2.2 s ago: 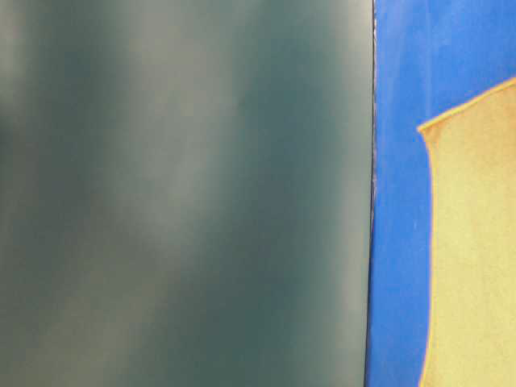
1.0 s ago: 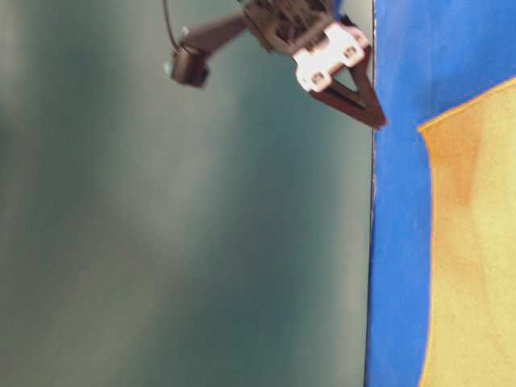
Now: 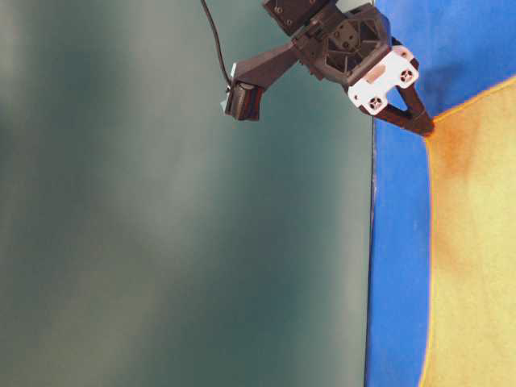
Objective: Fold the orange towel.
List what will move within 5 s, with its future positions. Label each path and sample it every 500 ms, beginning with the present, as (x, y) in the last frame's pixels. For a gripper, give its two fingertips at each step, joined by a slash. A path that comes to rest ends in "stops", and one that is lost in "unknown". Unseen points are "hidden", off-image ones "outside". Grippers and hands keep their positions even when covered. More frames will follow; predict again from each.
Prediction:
orange towel: (476, 242) (467, 240) (461, 242) (468, 228) (504, 163) (510, 185) (510, 185) (510, 185) (510, 185) (510, 185) (485, 198)
right gripper: (431, 133)/(431, 130) (414, 124)/(416, 120) (399, 126)/(400, 123) (405, 107)/(408, 103) (493, 55)/(496, 50) (514, 60)/(514, 54) (503, 75)/(495, 73) (487, 88)/(469, 91) (501, 90)/(492, 90) (514, 93)/(514, 88) (462, 93)/(463, 88)

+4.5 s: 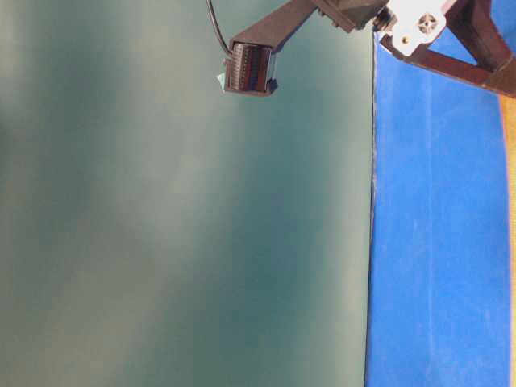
orange towel: (510, 185) (484, 198) (457, 211) (436, 219) (423, 226) (416, 212) (419, 154) (426, 53) (447, 43) (458, 108) (464, 140)
right gripper: (514, 93)/(514, 88) (460, 93)/(461, 89) (404, 94)/(406, 89) (362, 94)/(364, 90) (333, 106)/(336, 102) (302, 142)/(305, 139) (284, 189)/(287, 186) (295, 91)/(298, 88) (317, 87)/(319, 84) (346, 150)/(348, 147) (345, 175)/(349, 170)
left gripper: outside outside outside outside outside (343, 295)/(336, 293) (350, 103)/(340, 99) (371, 14)/(361, 13) (431, 0)/(421, 0) (496, 95)/(493, 94) (511, 171)/(491, 161)

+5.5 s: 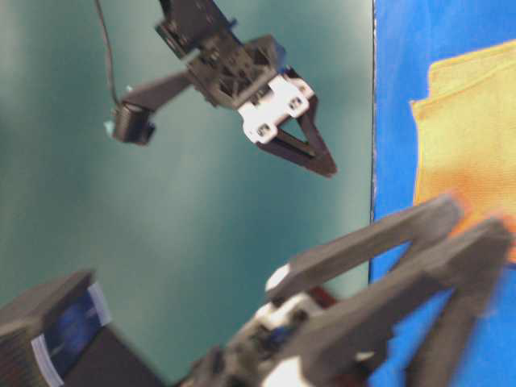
orange towel: (469, 150) (469, 150) (469, 150) (469, 150) (469, 150) (469, 150) (469, 150) (470, 152) (457, 151) (447, 149) (450, 148)
right gripper: (330, 176)/(335, 170) (297, 94)/(306, 87) (282, 42)/(292, 34) (291, 40)/(300, 33) (319, 71)/(326, 64) (399, 100)/(403, 94) (438, 107)/(435, 99) (434, 110)/(436, 106) (406, 111)/(407, 106) (383, 111)/(385, 106) (384, 103)/(386, 98)
left gripper: (504, 226)/(456, 203) (361, 316)/(337, 305) (277, 368)/(267, 365) outside (302, 321)/(295, 318) (387, 231)/(380, 227) (439, 212)/(433, 209) (431, 222)/(427, 220) (409, 220)/(405, 218) (389, 222)/(385, 219) (396, 236)/(390, 233)

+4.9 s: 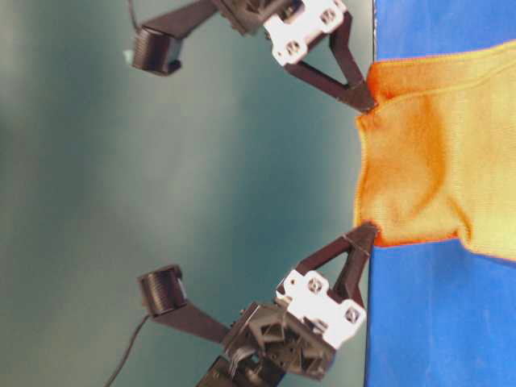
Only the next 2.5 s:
orange towel: (442, 148) (477, 146) (497, 145) (503, 145) stops
right gripper: (371, 111)/(373, 106) (427, 77)/(431, 72) (492, 58)/(493, 52) (469, 42)/(471, 36) (396, 25)/(400, 20) (323, 8)/(329, 4)
left gripper: (374, 226)/(369, 223) (468, 269)/(461, 265) (506, 272)/(504, 268) (458, 295)/(457, 292) (368, 335)/(364, 331) (277, 374)/(271, 371)

